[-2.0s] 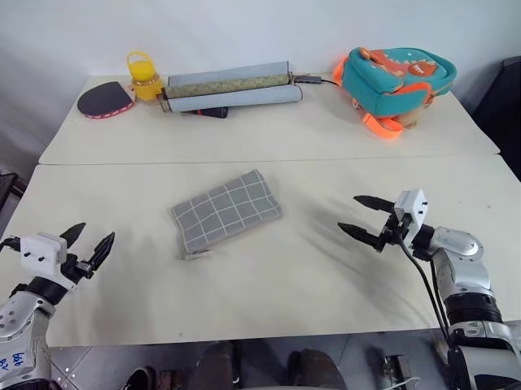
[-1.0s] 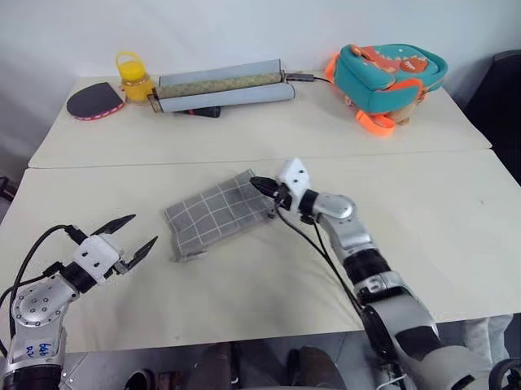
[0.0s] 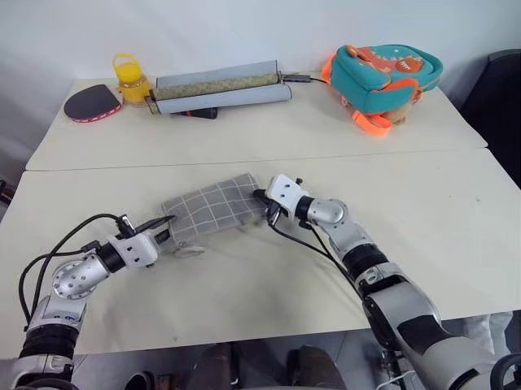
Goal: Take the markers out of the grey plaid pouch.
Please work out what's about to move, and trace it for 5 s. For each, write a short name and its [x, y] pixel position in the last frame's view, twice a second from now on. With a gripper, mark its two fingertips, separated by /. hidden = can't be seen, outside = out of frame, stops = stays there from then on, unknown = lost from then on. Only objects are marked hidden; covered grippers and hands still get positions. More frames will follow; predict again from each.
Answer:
grey plaid pouch: [215, 210] [228, 206] [255, 203] [262, 202] [254, 202] [247, 200] [248, 198] [251, 197] [256, 193] [265, 194] [278, 198]
left gripper: [175, 215]/[174, 229] [190, 213]/[188, 222] [216, 210]/[213, 217] [221, 209]/[219, 215] [209, 208]/[207, 213] [200, 204]/[199, 209] [204, 197]/[204, 204] [208, 199]/[208, 205] [213, 200]/[214, 206] [224, 198]/[226, 204] [234, 209]/[238, 214]
right gripper: [253, 193]/[256, 205] [270, 206]/[265, 226] [245, 232]/[234, 253] [240, 232]/[237, 240] [299, 212]/[297, 217] [326, 188]/[320, 208] [270, 198]/[269, 206] [246, 206]/[247, 210] [244, 197]/[245, 204] [250, 192]/[252, 202] [257, 197]/[262, 208]

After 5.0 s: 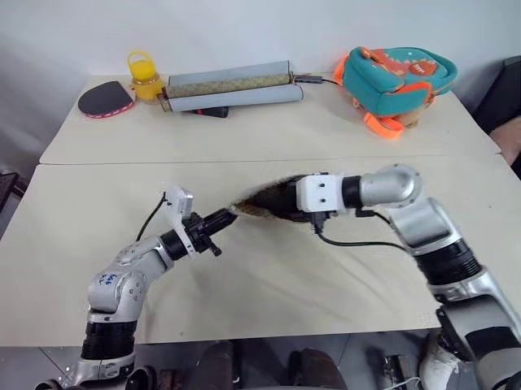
grey plaid pouch: [278, 198] [284, 204] [284, 204] [284, 204] [286, 206] [288, 207] [284, 200] [276, 197] [271, 195] [277, 198] [276, 212]
black marker with red cap: hidden hidden hidden hidden hidden [287, 210] [287, 198] [330, 197] [353, 195] [353, 195] hidden
left gripper: [234, 209]/[238, 214] [246, 217]/[249, 222] [246, 218]/[250, 223] [247, 219]/[250, 224] [247, 220]/[251, 225] [247, 219]/[251, 223] [243, 213]/[246, 217] [233, 214]/[236, 218] [230, 217]/[232, 219] [234, 219]/[236, 223] [235, 229]/[237, 232]
right gripper: [257, 197]/[262, 208] [260, 206]/[265, 217] [259, 206]/[265, 218] [259, 206]/[265, 219] [260, 209]/[265, 218] [269, 206]/[272, 213] [274, 195]/[274, 203] [315, 193]/[316, 200] [338, 176]/[337, 186] [324, 96]/[313, 122] [294, 168]/[292, 181]

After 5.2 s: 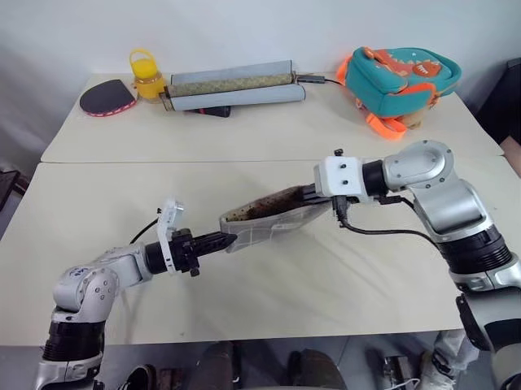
grey plaid pouch: [275, 217] [277, 220] [279, 224] [279, 223] [277, 221] [277, 221] [279, 221] [282, 222] [279, 226] [282, 225] [290, 218]
green highlighter: hidden hidden hidden hidden hidden hidden [275, 219] hidden hidden hidden [287, 215]
left gripper: [235, 233]/[238, 236] [239, 234]/[241, 237] [240, 236]/[242, 240] [241, 236]/[243, 239] [242, 236]/[244, 239] [242, 236]/[244, 241] [243, 238]/[245, 244] [248, 240]/[248, 247] [247, 242]/[248, 248] [248, 240]/[249, 245] [251, 233]/[252, 238]
right gripper: [282, 197]/[284, 205] [270, 212]/[273, 220] [260, 218]/[264, 228] [259, 217]/[265, 230] [257, 216]/[265, 232] [258, 216]/[265, 232] [262, 213]/[268, 231] [265, 216]/[272, 233] [261, 222]/[267, 235] [265, 218]/[268, 229] [276, 208]/[277, 221]

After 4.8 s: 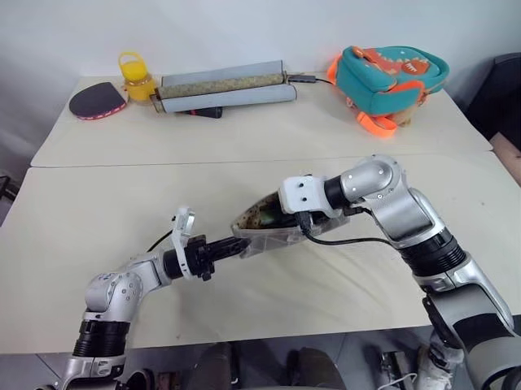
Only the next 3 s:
grey plaid pouch: [287, 223] [289, 213] [288, 205] [287, 197] [247, 175] [221, 186] [220, 192]
green highlighter: [284, 219] [285, 211] [282, 203] [278, 196] [276, 153] [315, 206] [321, 219]
left gripper: [249, 237]/[250, 242] [252, 229]/[253, 234] [253, 222]/[255, 227] [254, 215]/[257, 220] [206, 194]/[210, 200] [190, 207]/[190, 215] [180, 217]/[196, 237]
right gripper: [271, 214]/[273, 224] [275, 202]/[274, 217] [272, 192]/[269, 209] [269, 183]/[265, 202] [269, 132]/[260, 155] [300, 195]/[297, 211] [310, 199]/[303, 226]

